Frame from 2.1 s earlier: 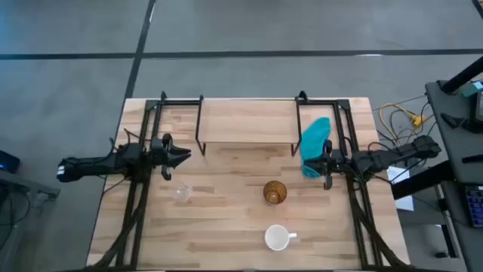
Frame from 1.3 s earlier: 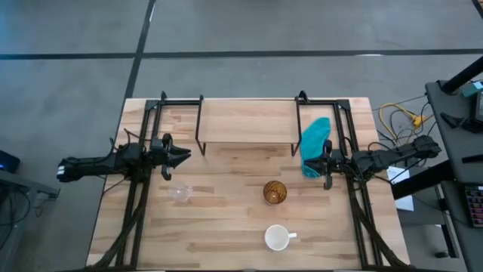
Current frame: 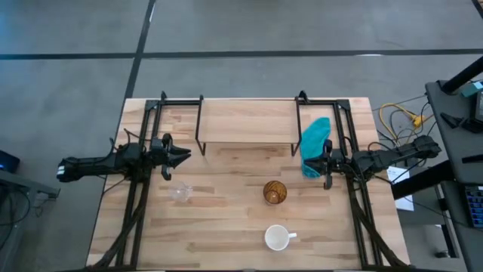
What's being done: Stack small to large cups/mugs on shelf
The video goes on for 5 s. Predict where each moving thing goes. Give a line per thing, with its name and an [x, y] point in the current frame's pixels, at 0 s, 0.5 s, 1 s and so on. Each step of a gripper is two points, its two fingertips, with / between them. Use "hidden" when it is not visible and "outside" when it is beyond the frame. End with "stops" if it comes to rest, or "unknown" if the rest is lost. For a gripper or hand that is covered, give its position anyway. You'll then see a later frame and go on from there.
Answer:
small clear glass cup: [180, 192] [180, 192] [180, 192] [180, 192] [180, 192] [180, 192] [180, 192] [186, 188] [206, 171] [212, 146] [213, 138]
robot's left gripper: [192, 153]/[192, 156] [192, 153]/[192, 156] [184, 156]/[184, 158] [176, 168]/[176, 171] [176, 177]/[176, 180] [178, 178]/[178, 181] [179, 178]/[179, 181] [182, 180]/[182, 181] [202, 160]/[202, 160] [212, 132]/[212, 132] [211, 112]/[211, 112]
robot's right gripper: [304, 162]/[304, 161] [305, 160]/[305, 159] [314, 150]/[314, 149] [304, 151]/[304, 150] [296, 160]/[296, 159] [293, 163]/[293, 162] stops

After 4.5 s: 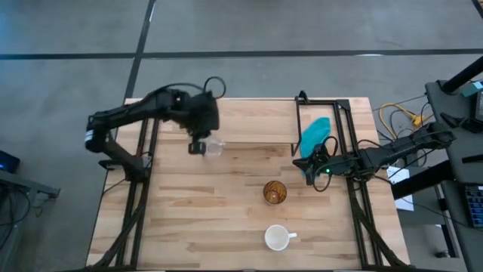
small clear glass cup: [212, 147] [213, 139] [214, 131] [215, 123] stops
robot's left gripper: [210, 133]/[210, 133] [211, 112]/[211, 112] [211, 109]/[211, 109] [214, 112]/[214, 112] [214, 110]/[214, 110] [214, 108]/[214, 110] [210, 105]/[210, 108] [202, 112]/[202, 115] [201, 126]/[201, 130] [212, 166]/[211, 169] [220, 185]/[219, 188]
robot's right gripper: [292, 162]/[293, 162] [292, 162]/[293, 162] [292, 162]/[293, 162] [292, 162]/[293, 162] [292, 162]/[293, 162] [292, 162]/[293, 162] [292, 162]/[293, 162] [290, 164]/[290, 163] [290, 158]/[290, 156] [285, 167]/[285, 166] [276, 178]/[276, 177]

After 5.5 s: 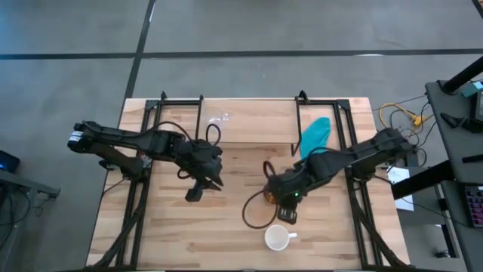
robot's left gripper: [222, 187]/[221, 190] [228, 184]/[227, 188] [224, 182]/[223, 186] [217, 179]/[215, 182] [213, 178]/[211, 182] stops
robot's right gripper: [281, 208]/[281, 207] [281, 216]/[281, 215] [279, 218]/[279, 217] [279, 220]/[281, 216] [280, 233]/[283, 228] [282, 233]/[285, 230] [285, 232]/[288, 229] [284, 232]/[287, 229] [283, 233]/[286, 230] [285, 235]/[287, 232] [286, 232]/[287, 227]

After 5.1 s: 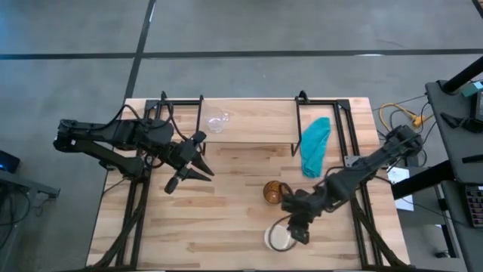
white mug: [277, 237] [277, 237] [277, 237] [277, 237] [275, 237] [270, 237] [267, 237] [266, 237] [265, 237] [264, 233] [258, 227]
robot's left gripper: [213, 176]/[211, 180] [219, 168]/[218, 172] [224, 162]/[223, 166] [225, 162]/[224, 166] [225, 162]/[224, 165] [224, 162]/[223, 165] [222, 162]/[221, 166] [220, 161]/[218, 165] [219, 161]/[217, 165] [217, 160]/[216, 164] [213, 158]/[212, 162]
robot's right gripper: [288, 230]/[289, 225] [305, 236]/[304, 231] [307, 225]/[307, 221] [305, 231]/[306, 227] [296, 240]/[296, 236] [291, 243]/[291, 238] [288, 241]/[288, 237] [285, 244]/[286, 240] [280, 249]/[281, 245] [277, 245]/[278, 241] [269, 239]/[269, 237]

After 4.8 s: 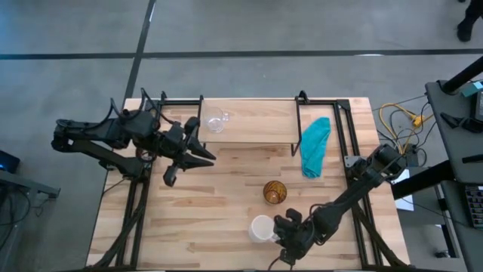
white mug: [263, 230] [252, 223] [256, 187] [255, 163] [254, 139] [253, 120] stops
robot's left gripper: [215, 159]/[214, 163] [213, 159]/[211, 163] [218, 160]/[217, 164] [227, 140]/[226, 144] [228, 108]/[229, 111] [241, 97]/[242, 100] [246, 99]/[247, 102] [244, 100]/[245, 104] [248, 106]/[249, 109] [248, 108]/[249, 111] [246, 111]/[247, 114]
robot's right gripper: [276, 242]/[276, 240] [264, 236]/[264, 234] [269, 201]/[269, 199] [265, 159]/[266, 157] [263, 144]/[264, 142] [264, 135]/[265, 133] [261, 138]/[261, 137] [260, 130]/[260, 129] [265, 132]/[265, 130] [266, 128]/[266, 126] [266, 128]/[266, 126]

